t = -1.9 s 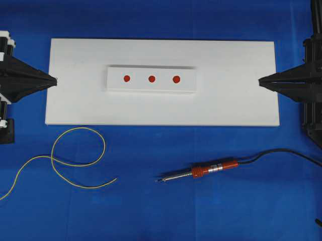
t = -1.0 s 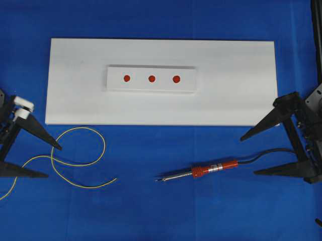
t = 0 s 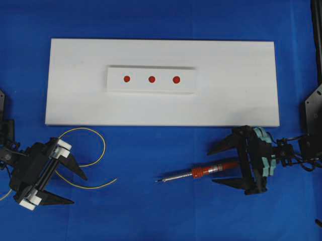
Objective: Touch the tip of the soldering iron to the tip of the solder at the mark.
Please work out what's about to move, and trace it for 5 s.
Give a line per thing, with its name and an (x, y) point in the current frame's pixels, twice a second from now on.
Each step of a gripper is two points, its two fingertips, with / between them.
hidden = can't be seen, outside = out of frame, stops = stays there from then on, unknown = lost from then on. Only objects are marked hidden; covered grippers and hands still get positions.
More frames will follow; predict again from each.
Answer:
yellow solder wire: (62, 163) (63, 163) (63, 164) (62, 165) (63, 163) (65, 158) (67, 151) (68, 142) (69, 138) (62, 138) (62, 138)
red-handled soldering iron: (201, 171) (200, 168) (201, 168) (205, 172) (207, 158) (207, 132) (209, 109) (211, 88) (210, 76) (205, 75) (203, 74)
robot's left gripper: (85, 178)/(68, 205) (89, 184)/(78, 203) (84, 190)/(82, 192) (83, 191)/(82, 194) (75, 188)/(73, 191) (101, 148)/(100, 151) (117, 96)/(117, 98) (120, 83)/(121, 85) (119, 83)/(120, 86) (101, 88)/(102, 90) (107, 90)/(108, 92)
robot's right gripper: (216, 183)/(212, 153) (213, 179)/(211, 156) (211, 170)/(211, 166) (216, 176)/(215, 172) (224, 172)/(223, 168) (218, 139)/(218, 134) (218, 93)/(219, 90) (222, 83)/(223, 79) (218, 82)/(220, 79) (213, 82)/(215, 78) (212, 81)/(213, 77)

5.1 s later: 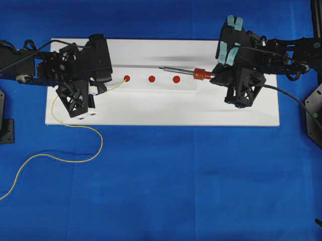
red-handled soldering iron: (203, 74) (195, 78) (177, 79) (170, 78) (169, 78) (169, 79) (169, 79) (169, 79) (169, 79) (171, 79) (187, 79)
robot's left gripper: (108, 90)/(108, 92) (108, 90)/(108, 92) (108, 90)/(108, 92) (108, 90)/(108, 92) (108, 90)/(108, 92) (108, 90)/(109, 92) (108, 90)/(108, 93) (108, 90)/(108, 93) (108, 90)/(108, 92) (96, 87)/(96, 90) (96, 87)/(96, 90)
robot's right gripper: (212, 81)/(213, 77) (205, 84)/(206, 80) (184, 83)/(185, 79) (178, 83)/(179, 80) (178, 83)/(179, 79) (178, 84)/(179, 80) (178, 84)/(179, 80) (178, 84)/(179, 80) (178, 84)/(179, 80) (178, 84)/(179, 81) (197, 84)/(198, 80)

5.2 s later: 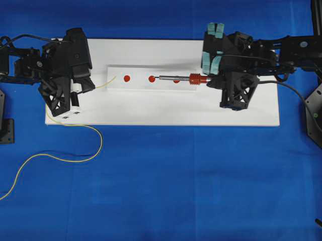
yellow solder wire: (58, 138) (59, 138) (67, 138) (73, 138) stops
robot's left gripper: (96, 87)/(96, 90) (97, 87)/(97, 89) (125, 86)/(126, 89) (137, 89)/(138, 91) (137, 89)/(137, 92) (136, 89)/(137, 92) (136, 89)/(137, 92) (136, 89)/(137, 92) (136, 89)/(137, 92) (136, 89)/(136, 92) (125, 86)/(126, 89)
robot's right gripper: (208, 85)/(209, 81) (211, 85)/(212, 81) (211, 85)/(212, 81) (214, 85)/(215, 81) (212, 86)/(213, 82) (204, 86)/(205, 82) stops

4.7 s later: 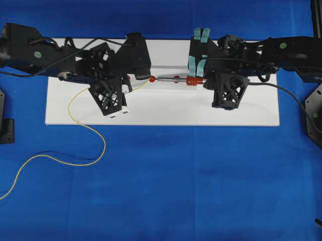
yellow solder wire: (72, 138) (69, 138) (70, 137) (74, 137) (78, 137) (83, 137) stops
red-handled soldering iron: (195, 81) (196, 79) (202, 78) (216, 78) (230, 78) (230, 78) (229, 79) (221, 83) stops
robot's left gripper: (135, 89)/(135, 92) (122, 86)/(123, 89) (123, 86)/(123, 89) (123, 86)/(124, 88) (149, 86)/(150, 88) (163, 90)/(163, 93) stops
robot's right gripper: (205, 86)/(206, 82) (205, 86)/(206, 82) (219, 84)/(220, 80) (240, 85)/(241, 81) (240, 84)/(241, 80) (240, 84)/(242, 80) (239, 86)/(240, 82) (232, 89)/(233, 85) stops

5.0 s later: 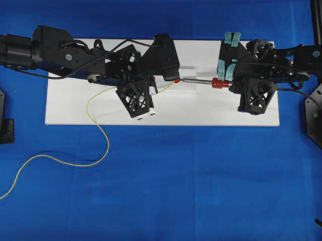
yellow solder wire: (83, 137) (83, 137) (79, 137) (76, 137) (73, 138) (71, 138) (71, 139) (68, 159) (66, 169) stops
red-handled soldering iron: (220, 83) (220, 83) (220, 83) (220, 83) (221, 82) (228, 79) (233, 79) (222, 138) (211, 171) (209, 178) (209, 178)
robot's left gripper: (161, 91)/(161, 94) (161, 90)/(161, 93) (161, 90)/(162, 92) (156, 88)/(157, 90) (132, 85)/(133, 87) (127, 85)/(128, 88) (126, 91)/(126, 94) (114, 166)/(114, 169) (113, 195)/(112, 198) (116, 190)/(112, 203) (113, 179)/(104, 208)
robot's right gripper: (231, 89)/(232, 86) (231, 89)/(232, 86) (231, 89)/(232, 85) (231, 89)/(232, 85) (230, 89)/(231, 85) (238, 86)/(240, 82) (242, 87)/(243, 83) (233, 145)/(233, 140) (222, 178)/(221, 174) (219, 182)/(217, 175) (225, 192)/(218, 162)

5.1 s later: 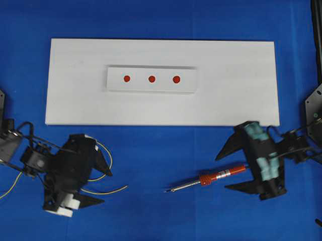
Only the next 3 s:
robot's left gripper: (112, 177)/(103, 206) (104, 124)/(97, 155) (65, 97)/(59, 128) (50, 98)/(43, 128) stops
robot's right gripper: (227, 191)/(219, 160) (239, 132)/(235, 98) (260, 111)/(260, 79) (260, 115)/(260, 84) stops

